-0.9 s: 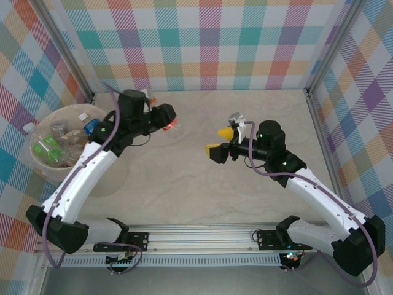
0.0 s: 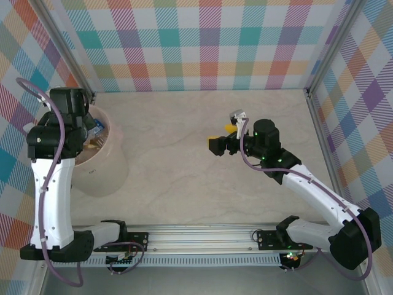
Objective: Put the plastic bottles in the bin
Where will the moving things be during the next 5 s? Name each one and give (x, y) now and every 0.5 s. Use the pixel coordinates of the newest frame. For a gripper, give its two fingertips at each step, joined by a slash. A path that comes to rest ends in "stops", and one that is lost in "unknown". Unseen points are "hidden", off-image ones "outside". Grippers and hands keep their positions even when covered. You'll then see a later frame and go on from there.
orange-label plastic bottle: hidden (90, 138) (90, 137) (91, 136) (91, 136) (92, 135) (92, 135) (87, 135) (85, 135) stops
cream bin with plastic liner: (78, 149) (78, 149) (78, 149) (78, 149) (78, 149) (78, 149) (77, 149) (73, 149) (71, 149) stops
robot's left gripper: (63, 123)/(79, 115) (64, 132)/(92, 117) (68, 159)/(92, 140) (75, 145)/(97, 126) (104, 121)/(126, 106) (142, 123)/(167, 120) (128, 138)/(152, 139) (127, 146)/(149, 147) (130, 145)/(150, 145) (127, 148)/(147, 147) unknown
robot's right gripper: (208, 138)/(224, 128) (208, 138)/(224, 128) (206, 139)/(222, 130) (205, 139)/(221, 130) (208, 132)/(226, 125) (241, 125)/(264, 125) (266, 145)/(289, 149) (259, 146)/(279, 147) (256, 147)/(275, 146) (257, 143)/(277, 142) unknown

